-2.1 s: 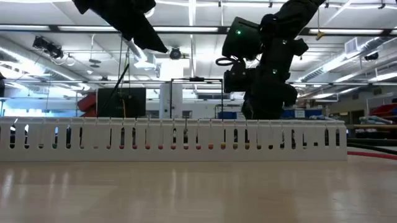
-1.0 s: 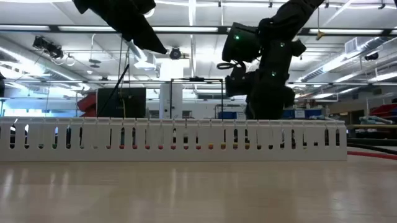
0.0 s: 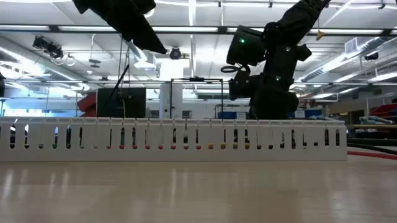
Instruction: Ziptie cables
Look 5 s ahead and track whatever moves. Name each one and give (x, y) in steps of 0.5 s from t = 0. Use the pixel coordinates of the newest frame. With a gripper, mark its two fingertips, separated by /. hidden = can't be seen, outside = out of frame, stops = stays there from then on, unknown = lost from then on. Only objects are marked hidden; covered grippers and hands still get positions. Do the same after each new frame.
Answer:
long white duct cover: hidden hidden hidden hidden (298, 140) (299, 133) (301, 121) (309, 113) (318, 105) (325, 99) (327, 101)
left gripper: (167, 52)/(164, 53) (167, 52)/(164, 53) (167, 52)/(164, 53) (165, 54)/(162, 56) (162, 58)/(159, 60) (160, 60)/(157, 62) (159, 62)/(156, 63) (166, 67)/(162, 68) (175, 74)/(170, 75) (181, 83)/(175, 83) (187, 98)/(179, 97)
right gripper: (264, 149)/(258, 146) (263, 149)/(259, 146) (260, 148)/(256, 145) (254, 145)/(250, 142) (250, 138)/(246, 135) (248, 128)/(243, 125) (249, 112)/(244, 107) (265, 104)/(258, 99) (286, 97)/(275, 94) (305, 93)/(289, 91) (308, 95)/(291, 92)

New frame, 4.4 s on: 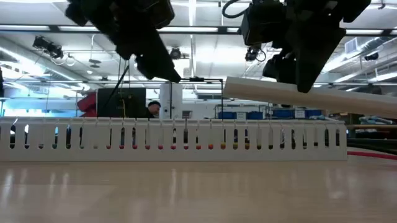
white slotted cable duct: (169, 140) (169, 140) (169, 140) (169, 140) (169, 140) (170, 139) (175, 139) (182, 139) (185, 139) stops
long white duct cover: (325, 98) (326, 101) (328, 103) (327, 104) (326, 107) (325, 116) (324, 118) (323, 118) (324, 117) (325, 115) (321, 114)
left gripper: (180, 81)/(174, 81) (186, 95)/(178, 95) (193, 110)/(182, 109) (193, 119)/(179, 118) (174, 134)/(179, 125) (167, 141)/(174, 130) (168, 145)/(172, 133) (172, 145)/(172, 134) stops
right gripper: (304, 92)/(289, 90) (308, 94)/(291, 92) (312, 97)/(292, 94) (312, 96)/(291, 94) (310, 99)/(289, 96) (308, 111)/(287, 108) (305, 114)/(286, 110) (301, 115)/(284, 111) (302, 112)/(286, 108) (304, 109)/(287, 106) (297, 106)/(280, 102)

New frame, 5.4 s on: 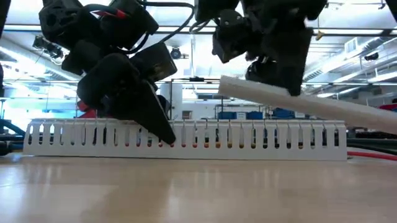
long white duct cover: (320, 108) (324, 115) (325, 121) (324, 118) (321, 113) (322, 115) (322, 117) (320, 120) stops
right gripper: (295, 95)/(278, 93) (302, 106)/(284, 104) (308, 117)/(288, 115) (306, 112)/(287, 110) (297, 102)/(281, 100) (299, 106)/(281, 103) (300, 109)/(282, 107) (297, 112)/(281, 109) stops

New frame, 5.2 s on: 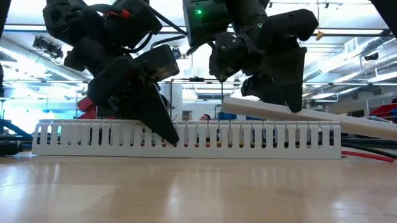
right gripper: (295, 112)/(281, 109) (299, 116)/(283, 115) (303, 121)/(286, 120) (299, 121)/(283, 120) (297, 120)/(282, 119) (297, 120)/(282, 118) (299, 120)/(283, 118) (303, 119)/(286, 118) (297, 118)/(281, 117) (294, 118)/(279, 117) (292, 119)/(277, 117)

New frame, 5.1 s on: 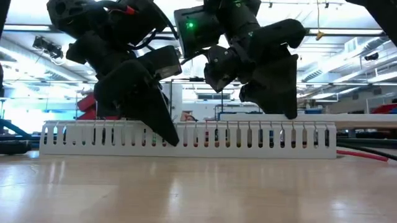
long white duct cover: (318, 121) (317, 121) (317, 121) (316, 122) (316, 122) (315, 122) (314, 123) (314, 127) (313, 131) stops
right gripper: (292, 119)/(277, 118) (291, 119)/(276, 118) (291, 119)/(276, 118) (290, 119)/(274, 118) (288, 122)/(272, 120) (287, 124)/(270, 121) (285, 122)/(266, 120) (284, 122)/(265, 120) (283, 123)/(265, 120) (282, 95)/(268, 98) (316, 91)/(301, 94)

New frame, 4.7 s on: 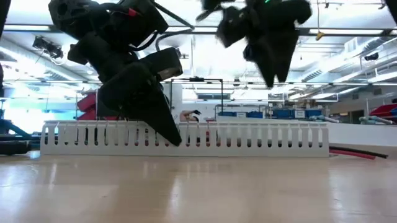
white slotted cable duct: (185, 139) (188, 139) (190, 139) (189, 139) (190, 139) (190, 139) (190, 139) (190, 139) (190, 139) (192, 139) (194, 139)
long white duct cover: (313, 132) (314, 131) (315, 132) (315, 133) (315, 133) (315, 133) (313, 132) (312, 132) (312, 131) (312, 131) (312, 100)
bundle of coloured cables: (192, 144) (195, 144) (196, 144) (196, 144) (196, 144) (197, 144) (197, 144) (197, 144) (197, 144) (199, 144) (201, 144)
right gripper: (282, 82)/(270, 87) (338, 98)/(322, 98) (362, 119)/(336, 114) (348, 124)/(326, 114) (342, 134)/(323, 119) (341, 147)/(322, 127) (336, 153)/(317, 130) (332, 156)/(313, 131) (330, 152)/(315, 131) (331, 147)/(321, 130) (340, 107)/(325, 97)

